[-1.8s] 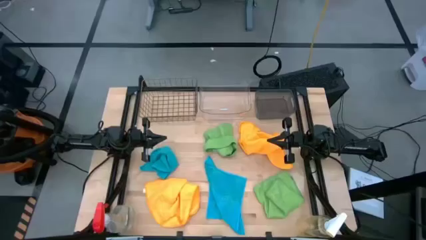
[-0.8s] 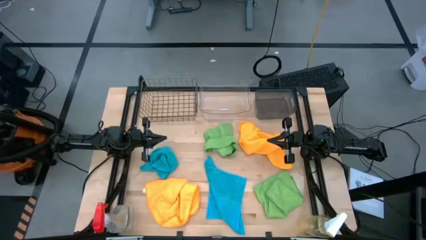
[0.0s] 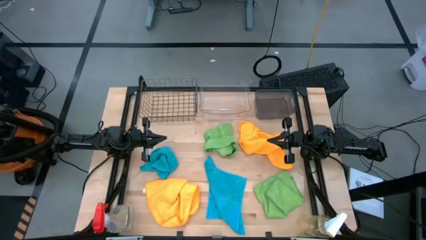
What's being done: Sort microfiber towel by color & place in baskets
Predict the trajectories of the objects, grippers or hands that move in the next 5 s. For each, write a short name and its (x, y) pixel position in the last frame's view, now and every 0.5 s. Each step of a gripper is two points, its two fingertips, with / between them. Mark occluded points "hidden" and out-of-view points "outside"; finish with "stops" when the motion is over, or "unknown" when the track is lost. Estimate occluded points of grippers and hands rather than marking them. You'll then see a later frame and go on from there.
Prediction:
robot's left gripper: (167, 138)/(167, 139) (167, 138)/(167, 139) (167, 138)/(167, 139) (167, 138)/(167, 139) (167, 138)/(167, 139) (164, 137)/(164, 138) (155, 126)/(155, 127) (153, 116)/(153, 117) (167, 111)/(167, 112) (187, 124)/(187, 125) (188, 124)/(188, 124)
robot's right gripper: (267, 140)/(267, 140) (267, 140)/(267, 140) (267, 140)/(267, 140) (267, 140)/(267, 140) (267, 140)/(267, 140) (267, 140)/(267, 140) (267, 140)/(267, 140) (267, 140)/(267, 140) (267, 140)/(267, 140) (268, 139)/(268, 139) (278, 129)/(278, 129)

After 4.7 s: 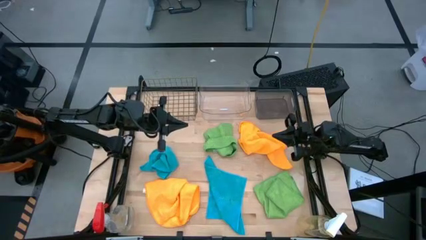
robot's left gripper: (188, 124)/(188, 125) (188, 123)/(188, 124) (189, 123)/(189, 124) (196, 125)/(196, 126) (182, 138)/(182, 140) (172, 143)/(172, 147) (164, 149)/(165, 153) (163, 149)/(164, 157) (161, 149)/(162, 157) (163, 153)/(164, 159) (164, 155)/(164, 156)
robot's right gripper: (273, 135)/(273, 135) (274, 126)/(274, 126) (266, 126)/(266, 126) (265, 123)/(265, 123) (257, 126)/(257, 126) (254, 127)/(254, 127) stops

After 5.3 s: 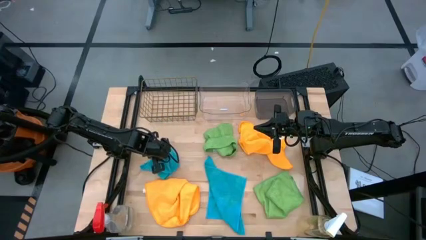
crumpled blue microfiber towel: (162, 162) (162, 162) (167, 159) (176, 151) (184, 143) (192, 136) (202, 128) (212, 139) (212, 137) (215, 137) (216, 137)
robot's left gripper: (165, 155)/(165, 156) (165, 155)/(165, 155) (169, 152)/(169, 152) (175, 145)/(176, 145) (180, 137)/(180, 138) (189, 131)/(189, 131) (198, 121)/(198, 122) (210, 131)/(210, 131) (211, 130)/(211, 130) stops
robot's right gripper: (254, 128)/(254, 128) (254, 128)/(254, 128) (254, 128)/(254, 128) (252, 128)/(252, 128) (244, 130)/(244, 130) (238, 132)/(238, 132) (230, 135)/(230, 135) (224, 139)/(224, 133) (219, 142)/(220, 128) (219, 142)/(221, 127) (224, 144)/(228, 126)

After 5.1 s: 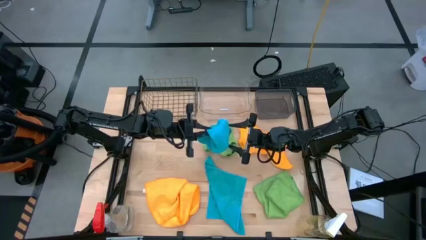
crumpled blue microfiber towel: (216, 137) (219, 139) (219, 139) (220, 135) (233, 127) (249, 114) (261, 100) (265, 93) (270, 94) (276, 97) (278, 98)
robot's left gripper: (214, 129)/(214, 130) (216, 132)/(216, 133) (217, 131)/(217, 132) (214, 121)/(215, 125) (206, 119)/(209, 132) (204, 128)/(207, 139) (203, 133)/(206, 144) (202, 137)/(204, 149) (202, 138)/(204, 149) (208, 145)/(209, 157) (210, 149)/(211, 161)
robot's right gripper: (225, 144)/(228, 126) (223, 145)/(225, 127) (224, 137)/(224, 132) (224, 133)/(224, 133) (234, 124)/(234, 124) (256, 104)/(256, 104) (268, 93)/(268, 93) (271, 79)/(271, 79) (275, 83)/(275, 83) (282, 88)/(282, 88) (285, 88)/(285, 88)

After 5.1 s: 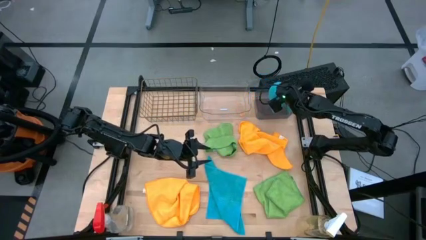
crumpled blue microfiber towel: (279, 98) (275, 100) (275, 102) (274, 104) (273, 105) stops
robot's right gripper: (284, 89)/(285, 88) (280, 91)/(280, 91) (279, 91)/(279, 91) (279, 92)/(279, 92) (275, 98)/(275, 98) (273, 100)/(273, 99) (272, 100)/(277, 96) (276, 106)/(281, 103) (276, 108)/(276, 107) (265, 109)/(265, 109) (272, 104)/(272, 104)

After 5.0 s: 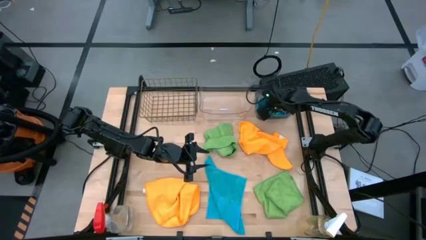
robot's right gripper: (271, 104)/(271, 104) (273, 108)/(273, 108) (267, 110)/(267, 110) (271, 106)/(271, 106) (273, 110)/(273, 110) (271, 110)/(271, 110) (268, 99)/(268, 99) (266, 100)/(266, 100) (267, 101)/(267, 101) (264, 103)/(264, 103) (285, 105)/(285, 105)

